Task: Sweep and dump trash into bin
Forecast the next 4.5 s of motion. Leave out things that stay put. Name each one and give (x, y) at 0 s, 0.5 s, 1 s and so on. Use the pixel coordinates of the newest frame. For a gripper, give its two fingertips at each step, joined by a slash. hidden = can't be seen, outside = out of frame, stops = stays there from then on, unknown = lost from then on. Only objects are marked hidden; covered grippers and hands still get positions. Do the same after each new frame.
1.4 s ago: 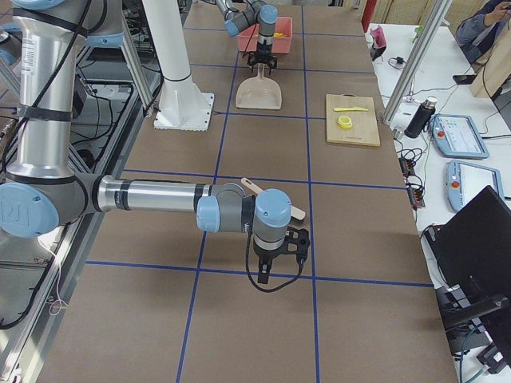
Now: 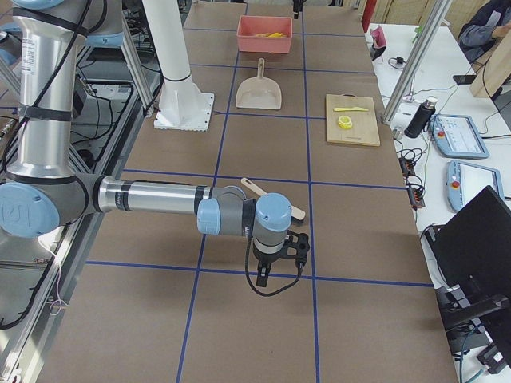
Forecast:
robot's left gripper: (302, 11)/(298, 18) outside/(288, 3) outside outside outside outside outside stops

